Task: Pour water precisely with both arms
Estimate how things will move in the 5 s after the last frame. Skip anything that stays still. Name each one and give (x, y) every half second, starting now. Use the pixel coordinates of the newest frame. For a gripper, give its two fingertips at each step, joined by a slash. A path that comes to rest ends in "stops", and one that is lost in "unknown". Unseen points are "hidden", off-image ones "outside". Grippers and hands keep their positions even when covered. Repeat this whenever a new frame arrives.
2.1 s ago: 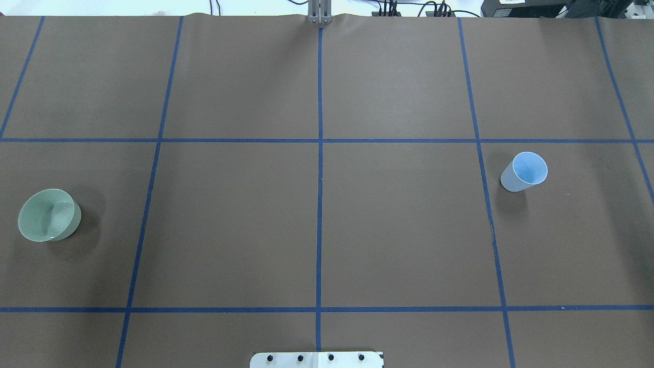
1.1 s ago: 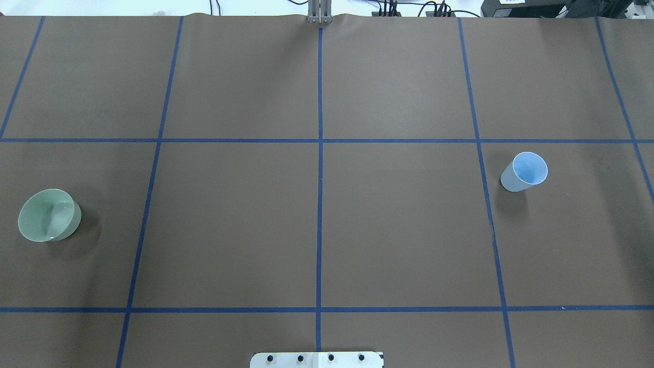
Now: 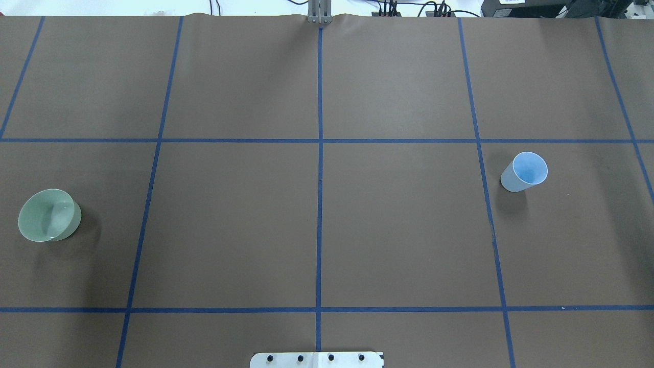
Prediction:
pale green bowl: (49, 215) (49, 215) (49, 215) (50, 211) (52, 203) (101, 188) (181, 168) (261, 149) (303, 145) (315, 152) (320, 155)
robot's left gripper: outside outside/(8, 199) outside/(37, 214) (21, 216)/(43, 212) (34, 214)/(35, 214) (37, 182)/(38, 182) (113, 130)/(114, 130) (238, 143)/(239, 143) (286, 159)/(287, 158) (296, 164)/(298, 163) (290, 165)/(309, 154)

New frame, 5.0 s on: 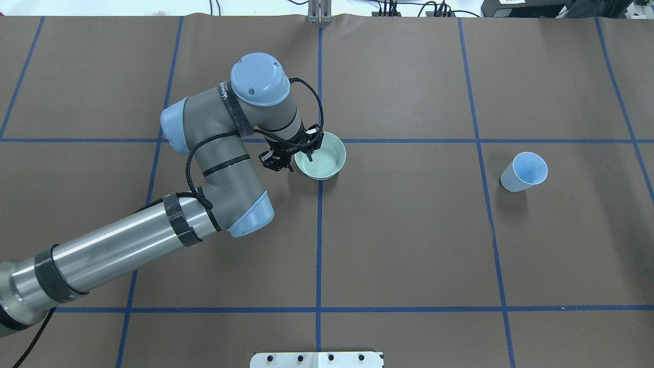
robot's left gripper: (291, 165)/(308, 156) (282, 158)/(316, 139) (269, 156)/(304, 136) (248, 157)/(283, 137) (240, 157)/(275, 137) (239, 160)/(274, 140) (239, 162)/(274, 141) stops
robot's right gripper: outside outside (640, 122)/outside (558, 155)/(606, 161) (508, 180)/(554, 188) (506, 184)/(550, 190) (511, 188)/(552, 193) (509, 192)/(550, 196) (504, 197)/(544, 198) (496, 191)/(535, 190) (501, 182)/(540, 180)

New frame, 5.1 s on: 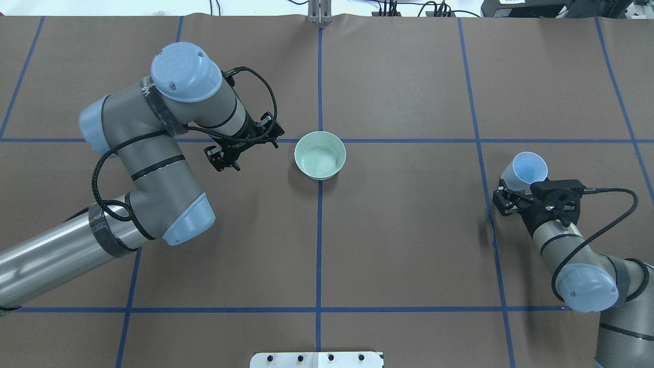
light blue cup: (524, 172) (522, 170) (521, 168) (521, 158) (517, 140) (477, 115) (420, 96) (378, 110) (356, 141) (349, 148) (343, 155)
robot's left gripper: (239, 165)/(273, 145) (238, 165)/(272, 145) (239, 165)/(273, 145) (240, 164)/(274, 145) (241, 163)/(276, 143) (222, 155)/(259, 138) (163, 147)/(203, 135) (148, 146)/(188, 133) (125, 144)/(166, 135) (107, 141)/(148, 132) (94, 138)/(135, 129)
robot's right gripper: (502, 180)/(542, 178) (503, 176)/(543, 173) (495, 169)/(535, 166) (502, 160)/(539, 157) (501, 141)/(531, 138) (466, 121)/(495, 114) (398, 106)/(425, 88) (350, 118)/(375, 97) (345, 155)/(367, 133) (345, 167)/(364, 142) (333, 167)/(350, 143)

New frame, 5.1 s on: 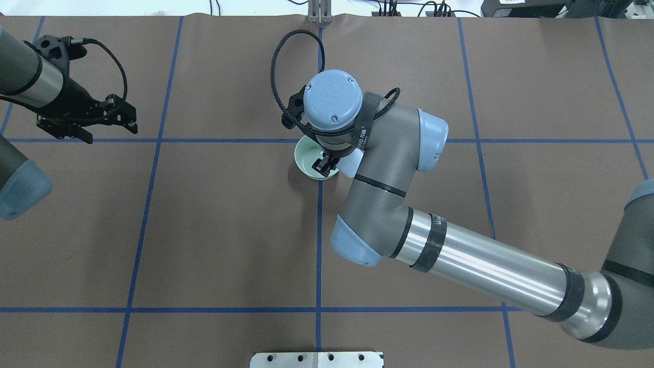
light blue cup: (341, 156) hidden hidden hidden hidden hidden hidden (516, 66) (572, 73) (627, 83) (632, 105)
robot's right gripper: (331, 167)/(348, 143) (336, 167)/(349, 141) (345, 168)/(354, 139) (346, 169)/(352, 139) (340, 167)/(347, 139) (355, 144)/(369, 115) (401, 104)/(428, 83) (500, 68)/(535, 61) (572, 73)/(607, 73) (616, 76)/(651, 80) (609, 106)/(642, 109)

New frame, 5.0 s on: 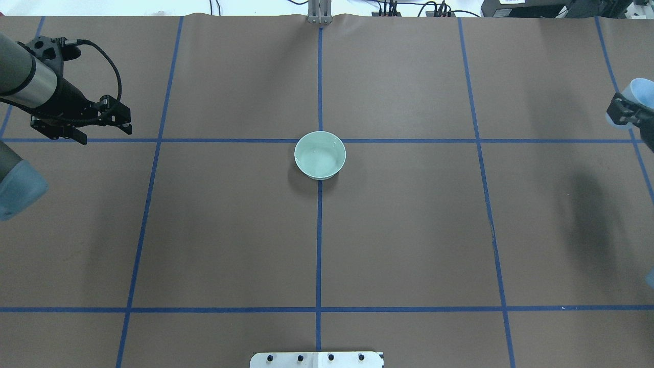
light blue cup: (633, 103) (623, 129) (613, 154) (608, 168) (609, 171) (608, 172) stops
robot's left gripper: (87, 139)/(129, 130) (87, 139)/(129, 131) (87, 140)/(129, 132) (87, 141)/(129, 132) (87, 141)/(129, 133) (87, 141)/(129, 132) (87, 141)/(129, 133) (90, 140)/(131, 131) (126, 133)/(167, 122) (221, 137)/(259, 121) (268, 148)/(303, 134)
robot's right gripper: (611, 103)/(645, 106) (596, 141)/(628, 144) (586, 160)/(617, 162) (587, 164)/(619, 166) (589, 167)/(620, 169) (586, 167)/(623, 169) (589, 167)/(631, 168) (603, 161)/(648, 159) (628, 129)/outside (645, 95)/outside (653, 86)/outside

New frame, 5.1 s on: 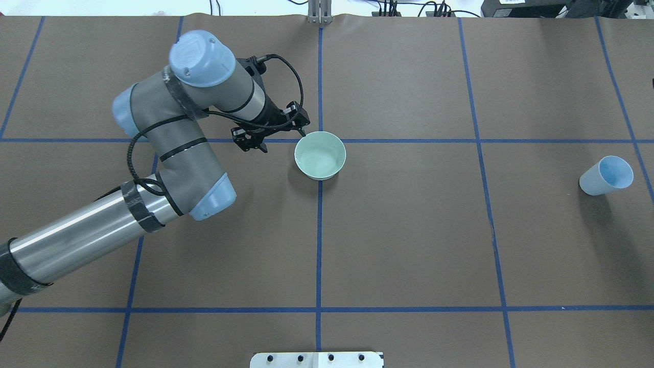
pale green bowl: (320, 155) (320, 155) (320, 154) (317, 135) (225, 145) (132, 158) (92, 196) (96, 226) (85, 240) (85, 245) (85, 249)
robot's left gripper: (273, 152)/(307, 138) (282, 163)/(316, 151) (292, 166)/(309, 160) (295, 146)/(296, 145) (231, 121)/(232, 121) (113, 165)/(114, 165) (72, 200)/(73, 200) (78, 233)/(79, 233) (64, 245)/(65, 245) (53, 251)/(70, 248) (37, 244)/(76, 238)

